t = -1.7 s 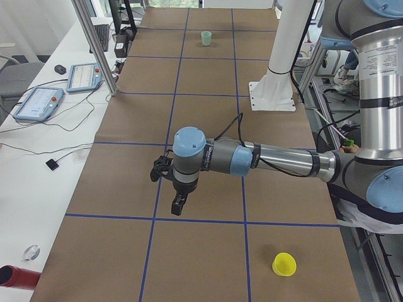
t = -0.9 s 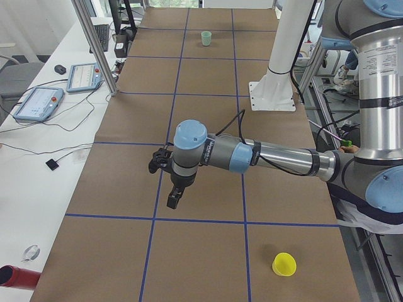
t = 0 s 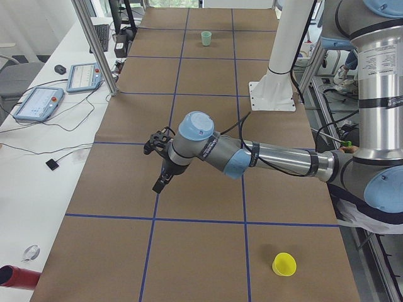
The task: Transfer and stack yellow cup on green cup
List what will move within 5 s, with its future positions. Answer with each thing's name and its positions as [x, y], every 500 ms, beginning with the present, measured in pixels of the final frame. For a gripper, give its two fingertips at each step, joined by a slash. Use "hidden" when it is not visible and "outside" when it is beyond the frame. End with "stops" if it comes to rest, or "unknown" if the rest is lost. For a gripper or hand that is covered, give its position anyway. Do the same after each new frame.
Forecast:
robot's left gripper: [157, 191]/[170, 173] [156, 187]/[162, 166] [155, 187]/[153, 168] [170, 222]/[157, 203] [199, 254]/[174, 243] [231, 259]/[203, 259] [261, 251]/[236, 262] [280, 248]/[263, 266] [277, 241]/[262, 258] [266, 240]/[252, 256] [270, 252]/[255, 268]

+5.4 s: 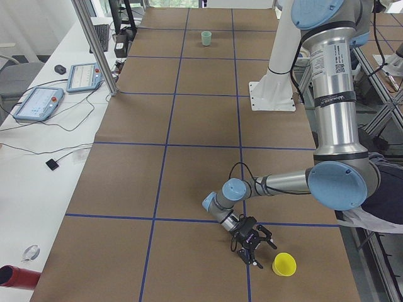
yellow cup: [284, 264] [284, 264] [284, 264] [284, 264] [286, 266] [288, 268] [293, 275] [275, 281] [230, 284] [186, 277] [145, 222]
robot's left gripper: [276, 250]/[263, 268] [283, 251]/[273, 271] [288, 255]/[278, 275] [292, 259]/[283, 280] [294, 261]/[285, 281] [297, 265]/[290, 281] [311, 271]/[301, 288] [300, 287]/[283, 300] outside [187, 301]/[171, 288] [137, 244]/[136, 226]
robot's right gripper: [205, 8]/[203, 3] [204, 9]/[203, 3] [204, 9]/[203, 3] [204, 9]/[203, 3] [204, 9]/[203, 3] [205, 9]/[203, 3] [204, 9]/[203, 3] [203, 9]/[201, 3] [201, 9]/[198, 4] [199, 8]/[196, 3] [197, 7]/[193, 1]

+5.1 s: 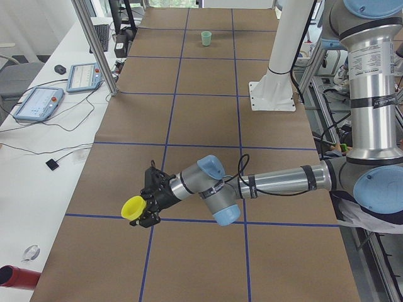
yellow cup: [135, 209] [138, 144] [151, 116] [167, 95] [183, 74] [187, 73] [189, 73] [192, 73] stops
robot's left gripper: [131, 225]/[132, 208] [126, 146]/[138, 136] [153, 100]/[167, 97] [176, 83]/[189, 82] [177, 82]/[190, 80] [180, 77]/[193, 76] [184, 77]/[196, 76] [186, 76]/[198, 76] stops
robot's right gripper: [196, 6]/[193, 1] [192, 6]/[188, 1] [185, 7]/[181, 4] [174, 15]/[173, 14] [178, 35]/[178, 35] [191, 51]/[189, 52] [194, 58]/[193, 59] [192, 65]/[194, 64] [190, 70]/[192, 68] [192, 73]/[194, 71] [194, 75]/[194, 75]

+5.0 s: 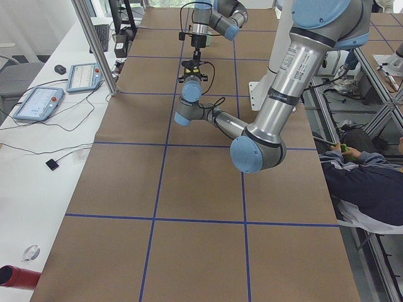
yellow cup: [193, 74] [194, 71] [195, 68] [194, 65] [185, 56] [175, 48] [174, 40] [174, 31] [180, 26] [190, 23] [199, 21]
robot's left gripper: [187, 75]/[199, 75] [188, 75]/[200, 74] [189, 73]/[201, 72] [188, 72]/[202, 72] [187, 72]/[203, 72] [185, 79]/[201, 74] [168, 96]/[181, 86] [148, 123]/[160, 110] [131, 162]/[146, 149] [126, 199]/[144, 183] [152, 230]/[166, 209]
robot's right gripper: [194, 75]/[194, 75] [194, 75]/[194, 74] [194, 71]/[194, 71] [192, 68]/[192, 68] [188, 60]/[188, 60] [176, 46]/[176, 45] [170, 33]/[170, 33] [171, 25]/[171, 25] [178, 24]/[178, 23] [188, 20]/[188, 20] [198, 18]/[197, 18]

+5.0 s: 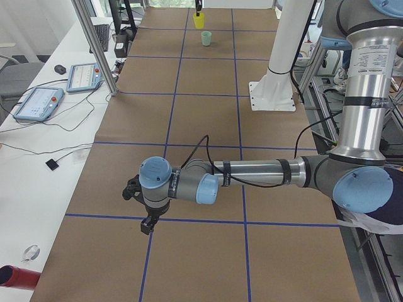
yellow cup: [199, 21] [203, 22] [206, 23] [206, 25] [207, 27] [205, 28] [205, 31] [207, 35] stops
robot's left gripper: [151, 229]/[165, 209] [161, 231]/[174, 210] [166, 228]/[179, 208] [166, 228]/[179, 207] [166, 228]/[179, 207] [166, 228]/[179, 207] [166, 228]/[179, 207] [167, 228]/[179, 208] [169, 230]/[182, 209] [178, 228]/[186, 205] [178, 222]/[185, 199]
robot's right gripper: [197, 18]/[197, 18] [203, 19]/[203, 19] [204, 20]/[204, 20] [205, 23]/[205, 23] [205, 25]/[205, 24] [204, 25]/[204, 25] [202, 26]/[202, 25] [202, 27]/[201, 25] [196, 22]/[194, 17] [195, 10]/[193, 4] [206, 7]/[206, 1]

